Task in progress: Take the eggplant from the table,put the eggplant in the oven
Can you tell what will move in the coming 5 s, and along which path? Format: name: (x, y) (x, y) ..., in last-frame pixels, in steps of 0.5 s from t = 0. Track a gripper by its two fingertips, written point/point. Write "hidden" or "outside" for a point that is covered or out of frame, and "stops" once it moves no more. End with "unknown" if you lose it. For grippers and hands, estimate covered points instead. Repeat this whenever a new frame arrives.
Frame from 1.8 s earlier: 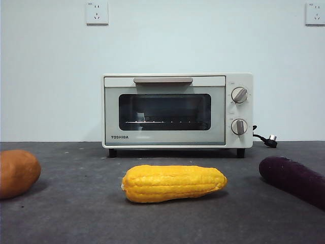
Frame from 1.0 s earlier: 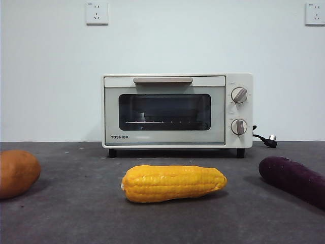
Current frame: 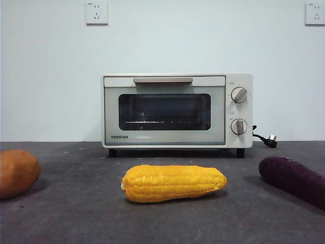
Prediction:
left gripper: outside outside outside (118, 2)/(120, 1) (128, 28)/(130, 26) (138, 55)/(139, 53) (145, 62)/(146, 59) (151, 68)/(153, 66) (154, 75)/(156, 73) (158, 78)/(160, 75) (177, 83)/(179, 80)

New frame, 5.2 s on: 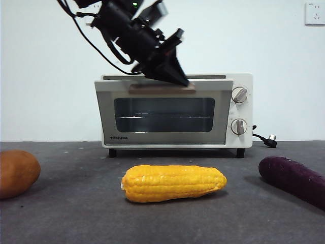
toaster oven door: (165, 112) (164, 123) (164, 148) stops
left gripper: (187, 86)/(189, 83) (208, 107)/(211, 103) (226, 105)/(228, 102) (215, 88)/(218, 85) (181, 25)/(183, 22) outside outside outside outside outside outside

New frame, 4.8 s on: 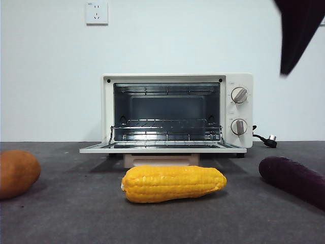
purple eggplant: (299, 182) (299, 182) (299, 182) (299, 182) (298, 182) (290, 178) (267, 103) (204, 85) (164, 96) (178, 101) (192, 110)
right gripper: (284, 76)/(324, 76) (279, 156)/(324, 156) (290, 175)/(324, 172) (297, 187)/(324, 182) (305, 192)/(324, 186) (309, 199)/(322, 191) (278, 110)/(304, 108) (206, 85)/(227, 93) (157, 97)/(166, 108) (167, 105)/(173, 114) (178, 106)/(189, 116)

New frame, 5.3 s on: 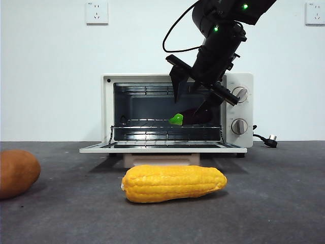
left gripper: outside outside outside outside outside outside outside outside (46, 66)/(49, 62) (54, 121)/(56, 117) (67, 152)/(70, 149)
right gripper: (176, 103)/(193, 116) (178, 90)/(197, 103) (195, 43)/(218, 55) outside outside outside outside outside outside outside outside

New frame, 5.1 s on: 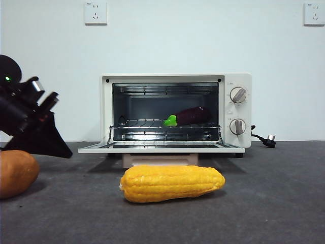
toaster oven door: (164, 148) (164, 148) (164, 148) (164, 143) (164, 127) (164, 115) (165, 110) stops
purple eggplant: (189, 117) (189, 117) (189, 117) (189, 115) (189, 111) (188, 110) (187, 112) stops
left gripper: (70, 158)/(73, 154) (81, 168)/(83, 164) (88, 163)/(90, 159) (92, 154)/(93, 151) (101, 132)/(102, 129) (107, 111)/(108, 108) (109, 95)/(110, 92) (108, 78)/(109, 75) (102, 47)/(103, 44) outside outside

